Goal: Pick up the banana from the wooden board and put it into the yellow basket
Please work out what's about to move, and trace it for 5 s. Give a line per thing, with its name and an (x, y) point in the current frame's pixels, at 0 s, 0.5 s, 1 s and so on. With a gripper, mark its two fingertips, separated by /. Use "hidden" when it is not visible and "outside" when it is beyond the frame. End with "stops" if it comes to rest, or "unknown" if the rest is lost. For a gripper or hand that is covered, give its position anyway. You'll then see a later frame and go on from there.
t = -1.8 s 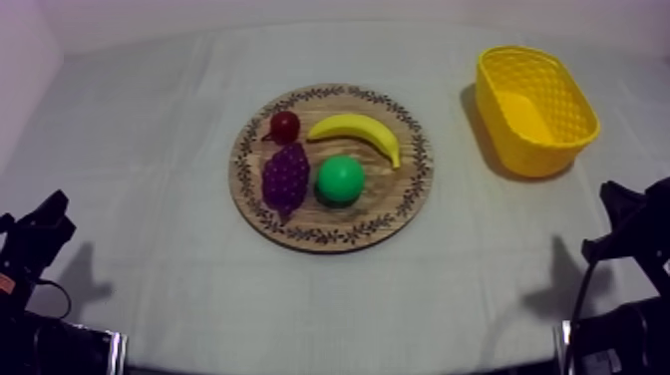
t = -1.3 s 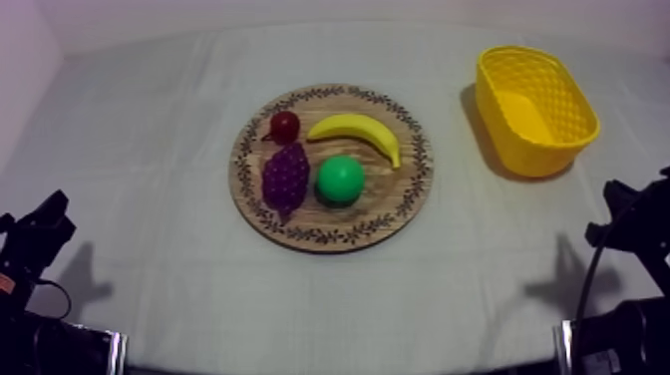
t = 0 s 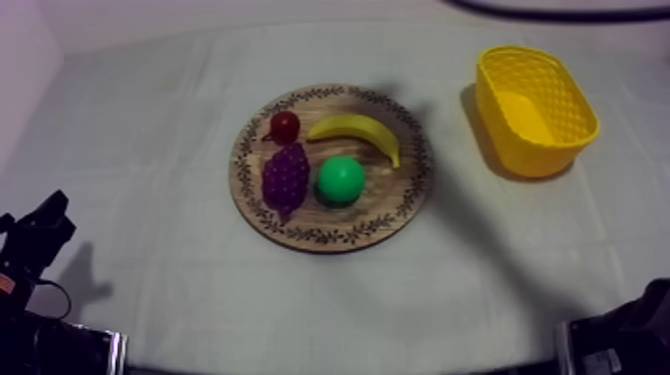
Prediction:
yellow banana: (360, 131) (360, 131) (360, 131) (360, 131) (360, 131) (360, 131) (360, 131) (360, 131) (361, 134) (371, 115) (394, 64)
robot's right gripper: outside (391, 58)/(393, 50) (385, 72)/(386, 60) (370, 105)/(381, 41) (365, 124)/(375, 60) (357, 139)/(370, 82) (355, 151)/(368, 99) (352, 155)/(363, 110) (358, 152)/(364, 124) (358, 146)/(365, 124) (361, 106)/(370, 83)

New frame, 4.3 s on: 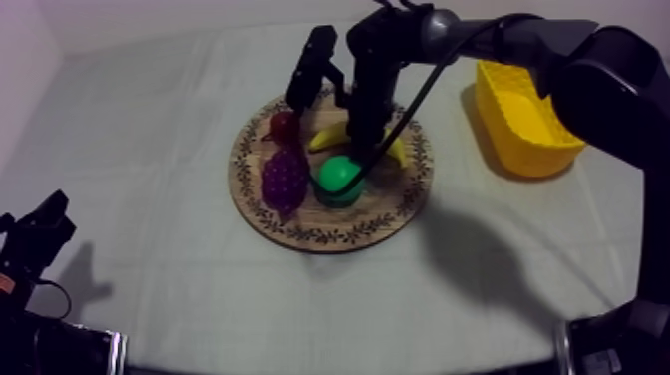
yellow banana: (362, 136) (385, 84) (408, 32) (511, 19) (576, 28) (561, 61) (550, 88) (542, 103) (535, 111) stops
robot's right gripper: (360, 148)/(365, 126) (355, 129)/(362, 106) (388, 61)/(399, 38) outside (560, 39)/(583, 35) (550, 70)/(572, 66) (539, 102)/(562, 98) (528, 111)/(552, 107) (525, 110)/(552, 106) (540, 101)/(542, 101) (580, 91)/(581, 91)

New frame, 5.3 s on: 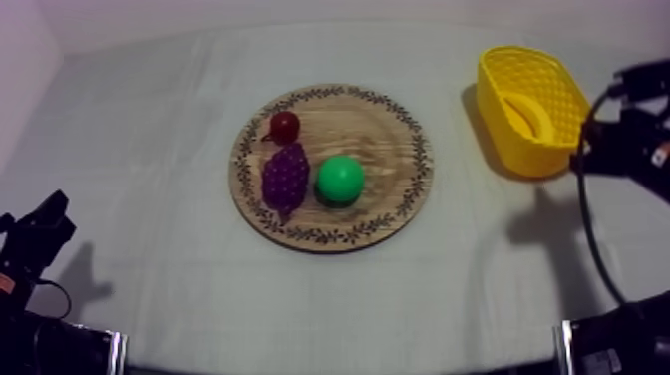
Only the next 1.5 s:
robot's right gripper: (584, 131)/(585, 131) (587, 186)/(588, 185) (596, 188)/(597, 188) (598, 190)/(599, 190)

